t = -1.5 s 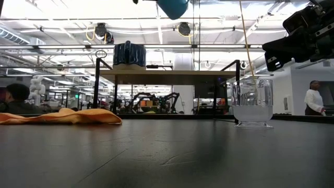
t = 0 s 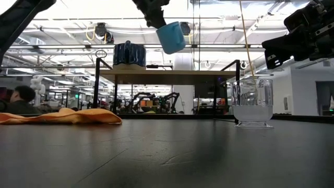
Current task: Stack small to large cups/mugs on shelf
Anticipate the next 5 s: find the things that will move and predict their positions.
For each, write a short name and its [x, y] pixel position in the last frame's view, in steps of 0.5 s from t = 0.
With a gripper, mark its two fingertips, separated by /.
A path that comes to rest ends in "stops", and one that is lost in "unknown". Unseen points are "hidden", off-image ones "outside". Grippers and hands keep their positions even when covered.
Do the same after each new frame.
light blue mug: [171, 38] [168, 42] [168, 46] [164, 48] [163, 51] [165, 55] [166, 55] [166, 56] [162, 57] [160, 57] [164, 57]
left gripper: [164, 33]/[167, 31] [160, 36]/[163, 34] [161, 40]/[165, 38] [159, 40]/[163, 39] [159, 43]/[163, 41] [162, 46]/[166, 44] stops

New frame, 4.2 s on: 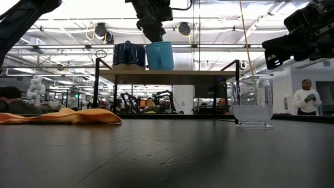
left gripper: [159, 48]/[162, 46] [160, 48]/[163, 46] [163, 48]/[167, 46] [168, 43]/[169, 42] [172, 39]/[171, 37] [176, 36]/[173, 33] outside outside outside outside outside

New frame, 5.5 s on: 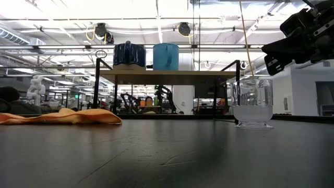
left gripper: outside [70, 1]/[68, 0] [81, 10]/[79, 8] [88, 27]/[87, 25] [89, 45]/[87, 43] [85, 58]/[84, 56] [85, 57]/[83, 55] [85, 58]/[84, 56] [86, 65]/[85, 64] [86, 69]/[85, 67] [86, 69]/[85, 67]
right gripper: [261, 48]/[263, 50] [261, 48]/[263, 49] [261, 48]/[263, 50] [262, 50]/[263, 51] [262, 50]/[264, 52] [262, 50]/[264, 52] [262, 49]/[263, 50] [261, 41]/[262, 42] [260, 39]/[261, 40] [255, 47]/[257, 48] [250, 43]/[250, 43]

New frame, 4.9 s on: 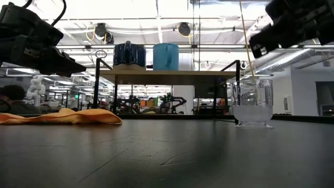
right gripper: [249, 41]/[251, 42] [252, 51]/[244, 46] [252, 56]/[240, 47] [249, 57]/[239, 47] [247, 59]/[239, 49] [244, 64]/[236, 50] [243, 66]/[232, 49] [242, 65]/[231, 47] [242, 66]/[233, 52] [240, 71]/[239, 65] [243, 81]/[240, 82]

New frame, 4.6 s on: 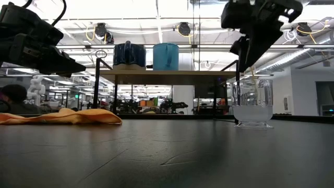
clear glass cup: [253, 103] [253, 103] [253, 103] [253, 103] [253, 103] [253, 103] [253, 102] [253, 99] [250, 70] [253, 58] [259, 54]
right gripper: [240, 72]/[241, 68] [243, 84]/[240, 85] [244, 84]/[240, 86] [245, 85]/[240, 87] [244, 87]/[239, 89] [242, 90]/[239, 91] [242, 91]/[239, 92] [242, 90]/[239, 89] [242, 64]/[239, 63] [247, 54]/[245, 52] [260, 51]/[256, 46]

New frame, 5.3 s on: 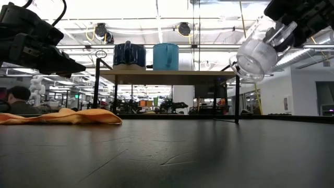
clear glass cup: [262, 49] [260, 55] [259, 58] [259, 60] [245, 49] [221, 27] [212, 39] [209, 38] [205, 38] [206, 41] [206, 45]
right gripper: [269, 48]/[264, 41] [268, 54]/[263, 48] [269, 59]/[263, 52] [268, 61]/[262, 53] [253, 51]/[250, 44] [228, 26]/[228, 23] [219, 34]/[218, 32] [214, 34]/[213, 33] [210, 35]/[209, 33] [207, 37]/[205, 36] [205, 40]/[204, 39]

